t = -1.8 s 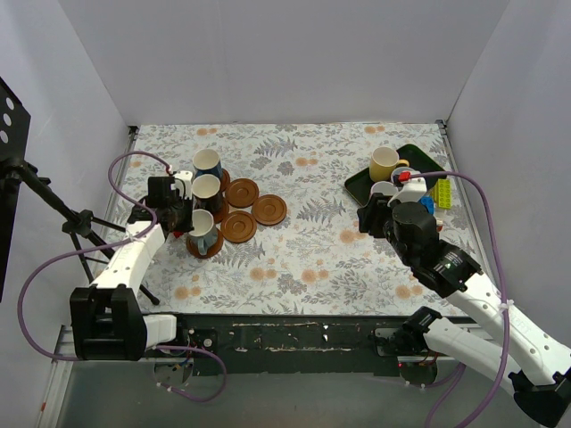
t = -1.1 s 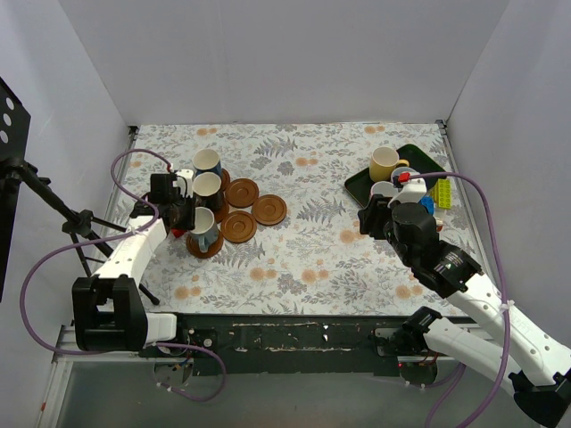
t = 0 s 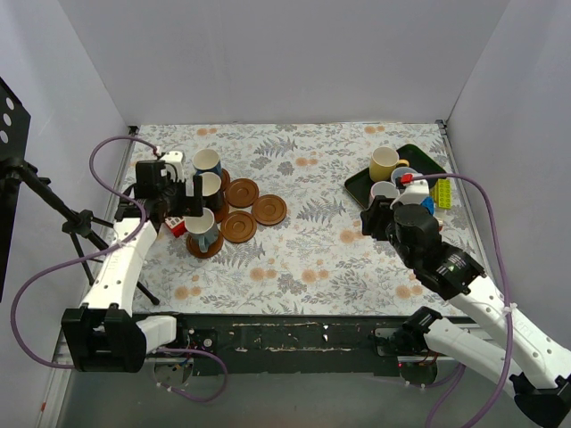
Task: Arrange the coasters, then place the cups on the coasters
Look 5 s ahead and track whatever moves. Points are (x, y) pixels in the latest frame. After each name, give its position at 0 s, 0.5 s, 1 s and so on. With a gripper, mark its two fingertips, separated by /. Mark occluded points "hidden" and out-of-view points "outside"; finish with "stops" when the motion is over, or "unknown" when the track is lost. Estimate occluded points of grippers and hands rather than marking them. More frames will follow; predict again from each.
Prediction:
yellow mug: (385, 164) (385, 164) (385, 164) (384, 164) (384, 165) (382, 164) (375, 154) (350, 141) (331, 179) (329, 207) (330, 215)
robot's left gripper: (172, 203)/(203, 205) (184, 159)/(214, 162) (195, 167)/(224, 169) (190, 161)/(219, 161) stops
robot's right gripper: (362, 211)/(381, 211) (377, 187)/(399, 186) (383, 170)/(400, 167) (366, 152)/(379, 145) (365, 164)/(377, 158) (369, 161)/(370, 160) (362, 150)/(362, 150) (335, 132)/(335, 132) (321, 183)/(322, 183) (318, 194)/(318, 194) (321, 206)/(321, 206)

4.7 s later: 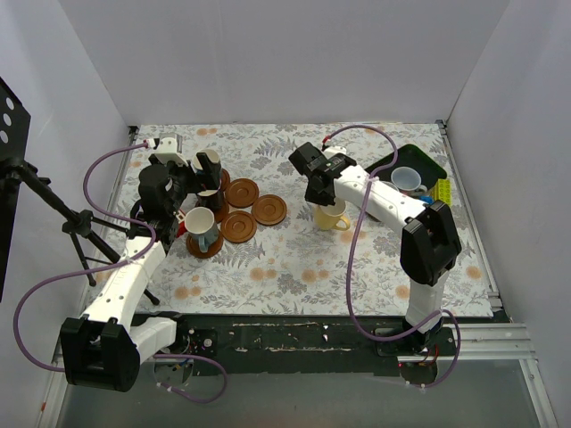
yellow mug: (330, 215) (330, 216) (330, 216) (330, 217) (330, 217) (331, 217) (327, 217) (319, 217) (315, 222) (311, 226) (307, 230)
robot's left gripper: (191, 163)/(220, 163) (191, 163)/(220, 163) (191, 163)/(221, 163) (192, 163)/(221, 164) (192, 163)/(221, 164) (192, 163)/(221, 164) (194, 163)/(223, 164) (247, 173)/(276, 176) (277, 217)/(304, 219) (287, 232)/(311, 235) (282, 220)/(305, 220)
robot's right gripper: (320, 201)/(320, 201) (316, 204)/(324, 206) (308, 201)/(324, 205) (321, 187)/(337, 186) (329, 202)/(342, 196) (334, 208)/(342, 203) (339, 208)/(339, 208) (323, 206)/(324, 206) (323, 218)/(324, 218) (321, 220)/(322, 220) (316, 226)/(316, 226)

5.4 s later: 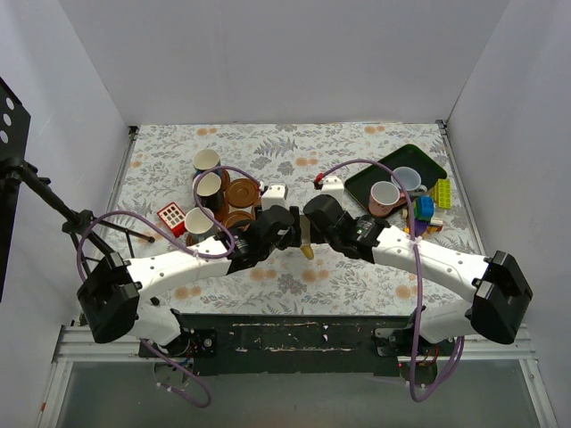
yellow mug: (305, 233) (305, 235) (283, 214) (256, 191) (245, 182) (243, 181) (241, 180) stops
robot's left gripper: (284, 229)/(301, 230) (292, 231)/(294, 231) (282, 201)/(284, 201) (244, 177)/(245, 177) (237, 177)/(238, 177) (235, 178)/(236, 178) (232, 175)/(233, 176) (232, 176)/(233, 177) (231, 177)/(232, 177) (230, 176)/(231, 177) (227, 173)/(233, 174)
robot's right gripper: (314, 227)/(314, 227) (312, 229)/(315, 229) (317, 214)/(336, 214) (338, 221)/(357, 220) (335, 228)/(353, 227) (333, 230)/(351, 228) stops

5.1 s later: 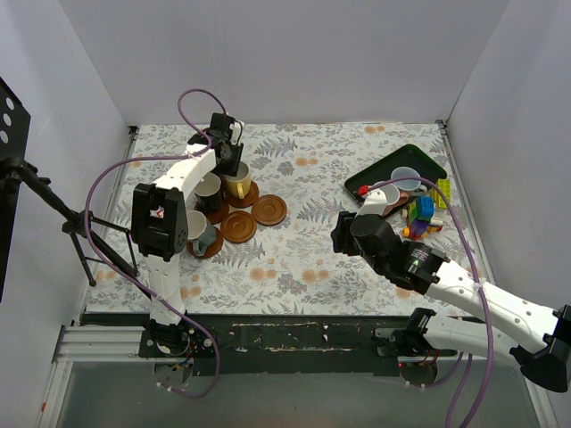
robot's left gripper: (227, 172)/(234, 174) (229, 167)/(240, 169) (233, 149)/(247, 152) (205, 159)/(233, 158) (193, 213)/(221, 205) (205, 221)/(222, 216) (210, 221)/(225, 217) (215, 223)/(229, 219) (212, 225)/(227, 221) (211, 209)/(228, 207) (218, 179)/(240, 178)
robot's right gripper: (331, 232)/(349, 231) (331, 232)/(349, 231) (332, 232)/(349, 231) (332, 232)/(350, 230) (334, 237)/(350, 235) (334, 238)/(350, 236) (335, 239)/(350, 238) (335, 239)/(350, 238) (335, 239)/(350, 238) (337, 238)/(352, 237) (354, 205)/(371, 203)

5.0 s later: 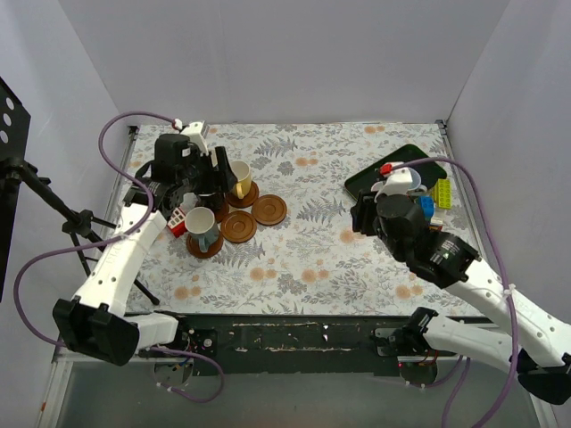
pink mug: (385, 199) (385, 199) (385, 199) (386, 200) (383, 193) (377, 182) (342, 200) (324, 220) (320, 225) (316, 224) (315, 223)
robot's left gripper: (217, 180)/(238, 179) (221, 161)/(245, 162) (217, 157)/(242, 159) (217, 157)/(242, 159) (217, 157)/(243, 159) (220, 158)/(244, 160) (226, 159)/(251, 162) stops
robot's right gripper: (352, 207)/(369, 206) (378, 181)/(394, 179) (369, 192)/(383, 188) (370, 201)/(374, 200) (369, 190)/(370, 190) (367, 170)/(368, 170) (328, 188)/(329, 189) (314, 208)/(315, 208) (311, 212)/(313, 213) (305, 208)/(312, 213) (296, 201)/(310, 211)

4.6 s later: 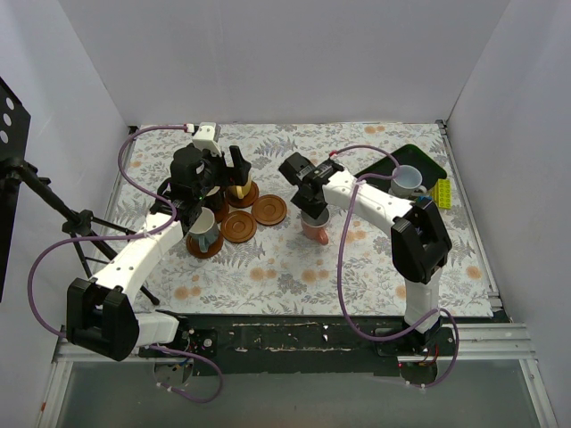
pink mug: (315, 223) (315, 223) (315, 223) (316, 223) (315, 226) (280, 220) (250, 217) (241, 218) (236, 218) stops
robot's left gripper: (226, 161)/(251, 163) (229, 161)/(254, 163) (274, 188)/(299, 189) (299, 219)/(316, 219) (306, 217)/(307, 217) (282, 215)/(283, 215) (240, 204)/(241, 204) (230, 208)/(231, 208) stops
robot's right gripper: (301, 205)/(312, 214) (297, 195)/(311, 204) (353, 179)/(374, 186) (364, 186)/(385, 191) (361, 196)/(382, 200) (364, 198)/(385, 202) (363, 200)/(384, 204) (364, 200)/(385, 203) (362, 201)/(383, 204) stops

